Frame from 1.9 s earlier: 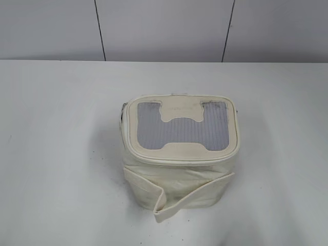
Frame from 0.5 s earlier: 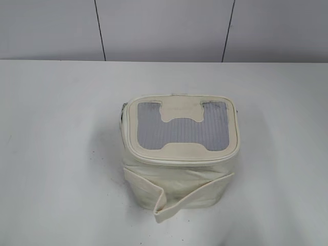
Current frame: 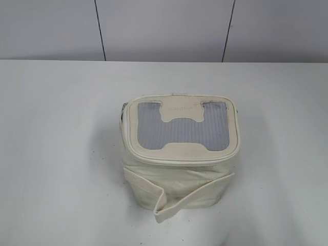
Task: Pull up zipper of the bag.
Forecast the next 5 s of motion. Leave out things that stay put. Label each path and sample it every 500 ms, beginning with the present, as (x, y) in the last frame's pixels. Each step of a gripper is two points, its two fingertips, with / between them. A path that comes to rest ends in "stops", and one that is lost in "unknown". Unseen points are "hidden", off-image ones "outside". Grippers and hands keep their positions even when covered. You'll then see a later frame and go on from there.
robot's left gripper: outside outside outside (15, 86)/(29, 84) (65, 88)/(75, 87) (86, 90)/(97, 88) (87, 92)/(98, 91) (87, 92)/(98, 91) (94, 100)/(106, 101) (102, 98)/(115, 104) (110, 108)/(123, 113)
robot's right gripper: outside outside outside (302, 45)/outside (203, 44)/(218, 29) (160, 73)/(169, 63) (146, 98)/(154, 88) (144, 101)/(150, 95) (147, 98)/(148, 97) (149, 95)/(150, 95) (150, 95)/(151, 94)

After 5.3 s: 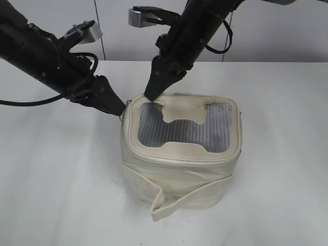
metal ring zipper pull: (124, 111) (123, 111) (122, 111) (122, 111) (123, 111) (125, 111) (118, 121) (110, 130) (113, 155) (122, 177) (153, 185)
robot's left gripper: (113, 108)/(121, 110) (117, 112)/(117, 112) (105, 125)/(105, 125) (97, 109)/(108, 121) (112, 109)/(115, 125) (126, 110)/(127, 122) (120, 118)/(120, 119) (111, 127)/(111, 127) (105, 151)/(105, 151) (125, 173)/(126, 173) (191, 181)/(191, 182)

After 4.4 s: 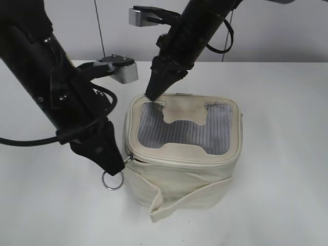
metal ring zipper pull: (116, 175) (146, 184) (174, 189) (185, 187) (187, 187) (188, 187) (188, 187) (189, 187) (188, 187) (186, 188) (185, 189)
robot's left gripper: (116, 168)/(116, 168) (189, 183)/(189, 183) (169, 182)/(172, 185) (141, 132)/(156, 153) (123, 55)/(140, 67) (176, 59)/(189, 69) (205, 84)/(216, 90) (207, 96)/(218, 101) (219, 108)/(219, 109) (212, 101)/(212, 102) (208, 101)/(209, 102)
robot's right gripper: (152, 95)/(153, 95) (152, 95)/(153, 95) (152, 95)/(153, 95) (166, 84)/(179, 77) (210, 56)/(225, 52) (259, 78)/(276, 76) (277, 112)/(298, 111) (276, 112)/(297, 112) (275, 111)/(296, 110) (267, 130)/(284, 126) (247, 141)/(259, 130)

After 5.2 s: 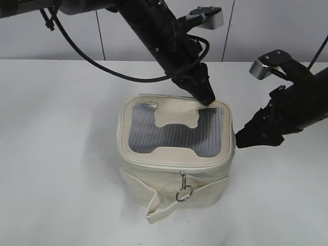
cream bag with mesh lid: (175, 152) (174, 152) (174, 152) (174, 152) (175, 152) (175, 152) (172, 153) (168, 154) stops
metal ring zipper pull: (184, 190) (184, 189) (185, 189) (186, 189) (186, 191) (184, 191) (174, 190) (162, 188) (152, 186) (159, 189) (160, 189)
metal ring zipper pull: hidden hidden hidden (236, 133) (240, 145) (239, 163) (198, 181) (169, 184) (155, 179) (170, 192) (171, 192)
robot's left gripper: (208, 101)/(208, 101) (206, 101)/(207, 101) (205, 100)/(206, 101) (205, 100)/(206, 101) (206, 101)/(206, 101) (206, 101)/(206, 101) (206, 102)/(206, 103) (205, 105)/(205, 105) (204, 106)/(205, 106) (200, 89)/(205, 93) (149, 49)/(159, 55)
robot's right gripper: (237, 142)/(247, 132) (220, 134)/(229, 125) (223, 127)/(224, 127) (239, 138)/(239, 138) (244, 155)/(244, 155) (257, 187)/(257, 187) (200, 210)/(200, 210) (161, 201)/(161, 200) (152, 192)/(153, 191) (171, 193)/(198, 171) (239, 155)/(270, 141)

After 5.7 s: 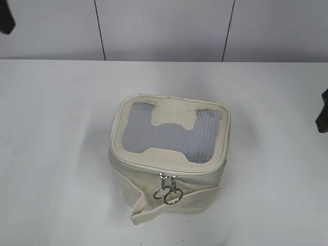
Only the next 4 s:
robot's left gripper: outside/(3, 28) outside outside stops
robot's right gripper: (327, 128)/outside outside outside stops

